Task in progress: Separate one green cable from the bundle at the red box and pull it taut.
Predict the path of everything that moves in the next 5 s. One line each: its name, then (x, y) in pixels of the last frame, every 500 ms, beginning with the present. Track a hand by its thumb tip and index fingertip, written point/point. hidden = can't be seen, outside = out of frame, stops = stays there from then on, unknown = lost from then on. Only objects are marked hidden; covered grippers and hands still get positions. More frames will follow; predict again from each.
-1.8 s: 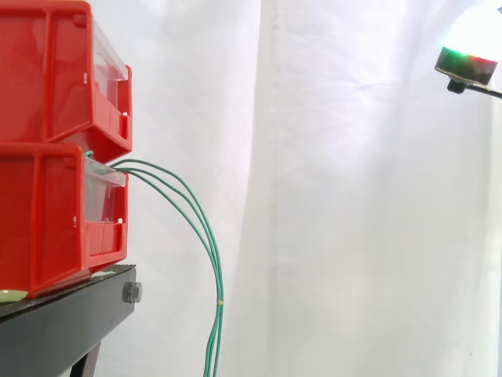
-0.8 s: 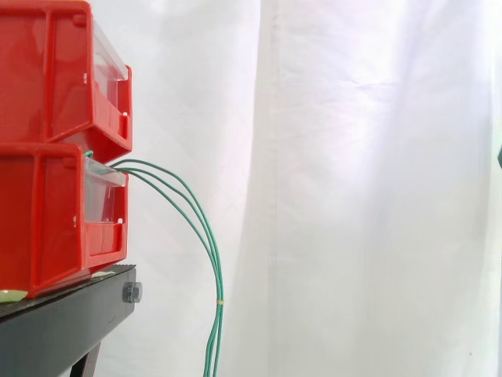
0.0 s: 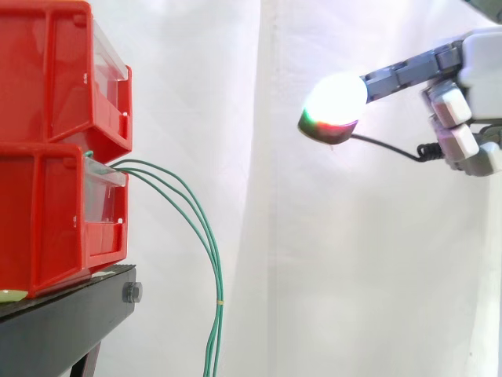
green cable bundle: (206, 240) (206, 240) (206, 240) (206, 240) (206, 240) (206, 240) (206, 240) (206, 240) (210, 238) (211, 237) (221, 232)
five-fingered robot hand: (425, 0)/(328, 102) (392, 42)/(307, 163) (385, 112)/(300, 245) (348, 146)/(255, 283) (331, 180)/(231, 325) (315, 174)/(210, 320) (291, 139)/(183, 289) (283, 136)/(173, 303) (285, 156)/(174, 340) (287, 157)/(175, 344) (299, 145)/(194, 338)

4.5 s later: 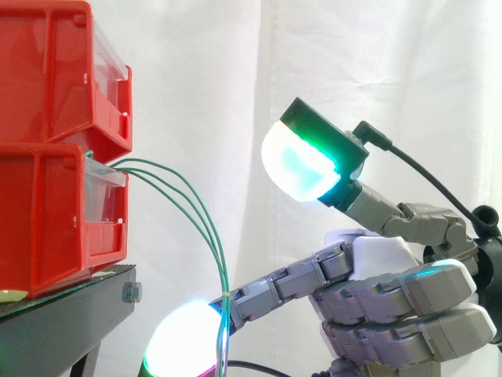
green cable bundle: (211, 237) (221, 232) (230, 227) (238, 221) (238, 220) (236, 221) (234, 221) (233, 220) (232, 221) (230, 223) (228, 224)
five-fingered robot hand: (287, 157)/(175, 344) (299, 145)/(194, 338) (310, 126)/(210, 322) (320, 99)/(225, 293) (315, 106)/(228, 284) (306, 105)/(223, 275) (297, 100)/(216, 265) (292, 93)/(211, 256) (287, 89)/(203, 255) (290, 93)/(195, 260) (302, 107)/(197, 272)

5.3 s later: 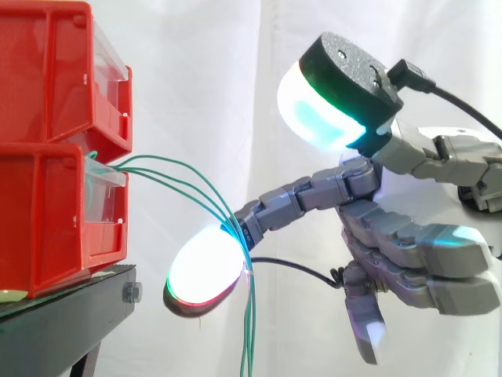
green cable bundle: (228, 224) (209, 231) (210, 233) (210, 236) (207, 237) stops
five-fingered robot hand: (305, 106)/(196, 270) (288, 97)/(155, 259) (303, 123)/(165, 280) (314, 157)/(174, 298) (310, 192)/(167, 325) (308, 217)/(162, 346) (311, 207)/(163, 348) (312, 199)/(166, 340) (313, 191)/(168, 333) (312, 197)/(175, 338) (312, 199)/(179, 343)

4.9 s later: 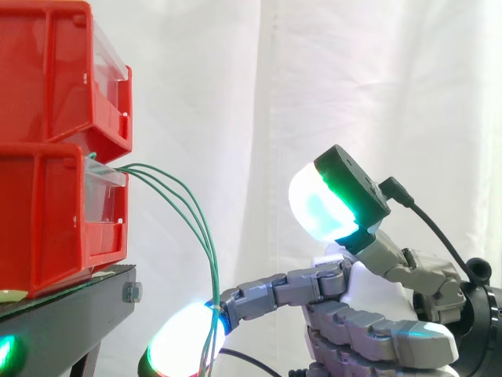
green cable bundle: (205, 238) (205, 238) (205, 238) (205, 238) (209, 236) (216, 232) (223, 229) (226, 230) (217, 235) (205, 238) (204, 239)
five-fingered robot hand: (312, 200)/(178, 343) (309, 193)/(182, 342) (306, 185)/(185, 341) (300, 183)/(180, 342) (308, 126)/(177, 293) (320, 122)/(184, 301) (331, 118)/(191, 310) (328, 130)/(199, 317) (306, 158)/(203, 317) (299, 187)/(217, 333) (300, 190)/(220, 338)

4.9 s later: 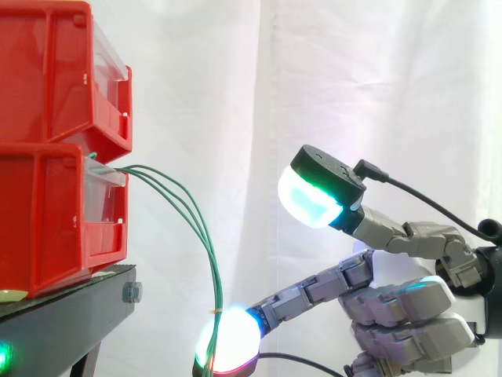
green cable bundle: (205, 239) (203, 238) (201, 238) (201, 238) (205, 234) (195, 233) (195, 232) (201, 226) (206, 222) (210, 222) (220, 218)
five-fingered robot hand: (300, 196)/(221, 342) (302, 169)/(213, 325) (303, 141)/(203, 302) (297, 105)/(185, 259) (297, 76)/(167, 228) (315, 88)/(173, 251) (328, 94)/(180, 261) (337, 78)/(181, 244) (347, 75)/(184, 244) (357, 80)/(188, 255) (375, 74)/(196, 260)

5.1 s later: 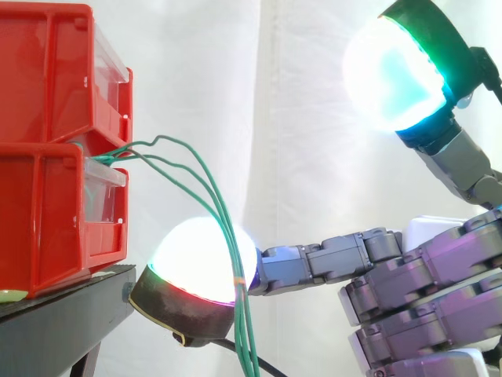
green cable bundle: (222, 217) (229, 221) (226, 229) (208, 233) (207, 237) (193, 238) (191, 237) (189, 237) (193, 237) (204, 235) (211, 234)
five-fingered robot hand: (379, 72)/(198, 260) (369, 69)/(198, 287) (344, 104)/(198, 303) (297, 115)/(176, 285) (284, 157)/(191, 312) (278, 168)/(199, 322) (278, 158)/(194, 324) (272, 150)/(184, 312) (272, 164)/(182, 294) (277, 175)/(194, 281) (279, 176)/(201, 279)

